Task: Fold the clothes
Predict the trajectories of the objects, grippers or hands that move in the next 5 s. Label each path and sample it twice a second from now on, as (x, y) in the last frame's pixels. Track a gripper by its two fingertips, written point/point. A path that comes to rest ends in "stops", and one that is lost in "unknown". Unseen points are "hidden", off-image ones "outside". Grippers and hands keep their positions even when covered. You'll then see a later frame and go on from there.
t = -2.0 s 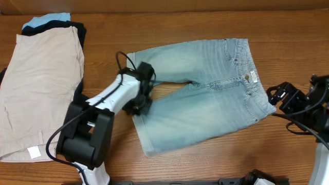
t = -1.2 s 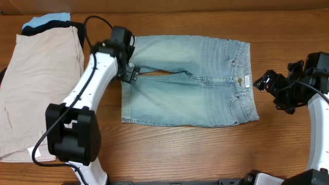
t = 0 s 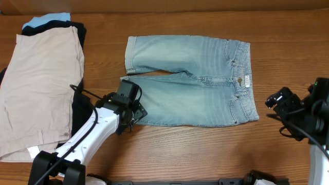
light blue denim shorts: (188, 82) (188, 82) (188, 82) (188, 82) (188, 82) (189, 79) (193, 84) (191, 86) (190, 84) (194, 82) (197, 81)
robot's left gripper: (123, 125)/(140, 113) (125, 125)/(138, 115) (131, 121)/(132, 119) (131, 120)/(132, 120) (131, 120)/(132, 120) (122, 103)/(122, 103) (110, 91)/(110, 91) (113, 82)/(113, 82) (132, 53)/(132, 53) (141, 41)/(141, 41) (136, 41)/(148, 36)
robot's right gripper: (269, 99)/(288, 121) (259, 107)/(275, 125) (243, 112)/(258, 127) (238, 111)/(249, 123) (240, 115)/(245, 122) (243, 122)/(243, 122) (253, 115)/(253, 115) (256, 119)/(256, 119) (253, 104)/(253, 104) (252, 92)/(252, 92) (255, 87)/(255, 88)

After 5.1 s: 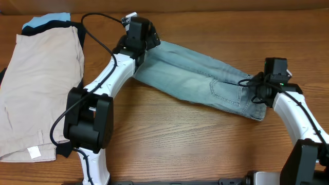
light blue denim shorts: (198, 81) (198, 81) (199, 81) (193, 82) (186, 84) (181, 86) (180, 86) stops
robot's left gripper: (131, 40)/(152, 32) (125, 49)/(148, 49) (148, 60)/(166, 68) (136, 76)/(157, 80) (122, 91)/(145, 92) (116, 69)/(141, 69) (113, 71)/(135, 72) (131, 84)/(133, 84) (120, 79)/(120, 79) (120, 78)/(120, 78) (122, 81)/(122, 81)
robot's right gripper: (256, 85)/(260, 90) (246, 78)/(265, 93) (239, 85)/(259, 99) (239, 87)/(258, 101) (234, 85)/(254, 96) (226, 84)/(238, 90) (223, 87)/(235, 94) (223, 82)/(234, 89) (229, 79)/(245, 87) (238, 79)/(255, 87) (236, 80)/(254, 89)

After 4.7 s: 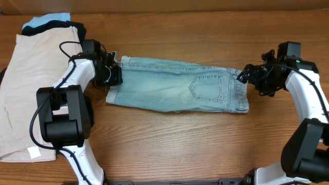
light blue denim shorts: (178, 86) (178, 86) (178, 86) (180, 87) (183, 88) (190, 88) (171, 86) (152, 83) (169, 86) (187, 88) (184, 88)
robot's left gripper: (122, 81)/(122, 81) (122, 81)/(122, 81) (122, 81)/(122, 81) (122, 82)/(122, 82) (129, 85)/(129, 85) (147, 88)/(147, 88) (147, 88)/(147, 88) (141, 93)/(141, 93) (135, 83)/(135, 83) (137, 79)/(137, 79) (140, 86)/(140, 86)
robot's right gripper: (238, 78)/(255, 87) (233, 86)/(252, 96) (232, 88)/(246, 97) (229, 89)/(229, 90) (244, 93)/(244, 94) (244, 80)/(245, 80) (188, 69)/(189, 69) (190, 71)/(191, 71) (227, 71)/(228, 71) (239, 75)/(239, 75) (240, 75)/(241, 76)

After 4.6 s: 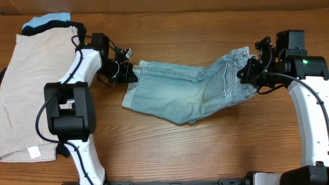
light blue denim shorts: (190, 88) (183, 87) (175, 86) (168, 85) (163, 87) (160, 87) (159, 88) (162, 88) (214, 79) (217, 79) (217, 80)
robot's left gripper: (138, 80)/(138, 80) (139, 86)/(140, 86) (137, 86)/(138, 86) (139, 86)/(139, 86) (139, 86)/(139, 86) (113, 81)/(130, 75) (93, 64)/(114, 58) (95, 63)/(117, 57) (97, 62)/(119, 57) (101, 61)/(122, 57) (101, 60)/(122, 56)
robot's right gripper: (239, 75)/(240, 76) (242, 76)/(243, 76) (243, 75)/(244, 76) (193, 67)/(194, 67) (154, 73)/(163, 74) (157, 73)/(177, 78) (157, 94)/(169, 95) (169, 102)/(180, 106) (234, 74)/(245, 83) (215, 75)/(227, 85) (206, 106)/(220, 113)

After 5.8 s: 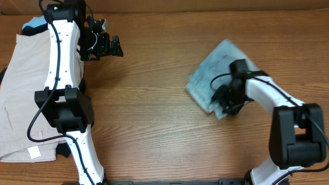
light blue denim shorts: (226, 78) (259, 49) (261, 42) (258, 42) (257, 39) (255, 34) (253, 30) stops
robot's left gripper: (102, 59)/(123, 54) (107, 57)/(129, 54) (107, 57)/(129, 53) (107, 57)/(129, 53) (108, 56)/(130, 53) (109, 56)/(131, 53) (109, 56)/(131, 53) (109, 55)/(131, 52) (112, 56)/(133, 53) (112, 55)/(134, 53) (109, 58)/(132, 53)
robot's right gripper: (215, 100)/(225, 109) (251, 64)/(257, 74) (236, 46)/(247, 58) (256, 49)/(268, 61) (259, 58)/(269, 69) (261, 50)/(270, 61) (251, 44)/(261, 54) (256, 43)/(265, 55) (270, 43)/(280, 54) (275, 44)/(289, 57) (314, 6)/outside

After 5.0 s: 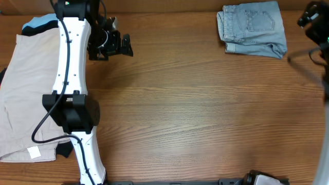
robot's left gripper: (109, 58)/(132, 53) (76, 38)/(108, 34) (55, 45)/(78, 23) (63, 49)/(84, 28) (63, 49)/(84, 28) (63, 49)/(84, 28) (63, 49)/(84, 28) (63, 49)/(84, 28) (66, 48)/(87, 28) (69, 98)/(95, 77) (81, 99)/(108, 90)
robot's right gripper: (314, 6)/outside outside (297, 77)/(327, 95) (273, 121)/(304, 138) (272, 90)/(302, 98) (234, 100)/(261, 95) (231, 106)/(257, 103) stops

